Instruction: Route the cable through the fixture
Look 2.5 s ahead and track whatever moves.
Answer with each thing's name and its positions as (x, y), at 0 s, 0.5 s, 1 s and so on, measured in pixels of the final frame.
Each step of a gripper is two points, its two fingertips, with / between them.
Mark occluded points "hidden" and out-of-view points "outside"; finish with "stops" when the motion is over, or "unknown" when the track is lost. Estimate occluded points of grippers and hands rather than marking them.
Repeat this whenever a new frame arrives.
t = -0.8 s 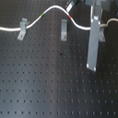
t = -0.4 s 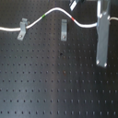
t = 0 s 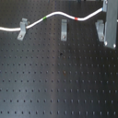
white cable with colored marks: (61, 13) (61, 12) (60, 10) (60, 8) (60, 7) (60, 7)
robot gripper: (105, 11)/(105, 9) (102, 13)/(102, 11) (100, 16)/(99, 13) (97, 18)/(96, 16) (94, 20)/(94, 18) (93, 21)/(93, 18)

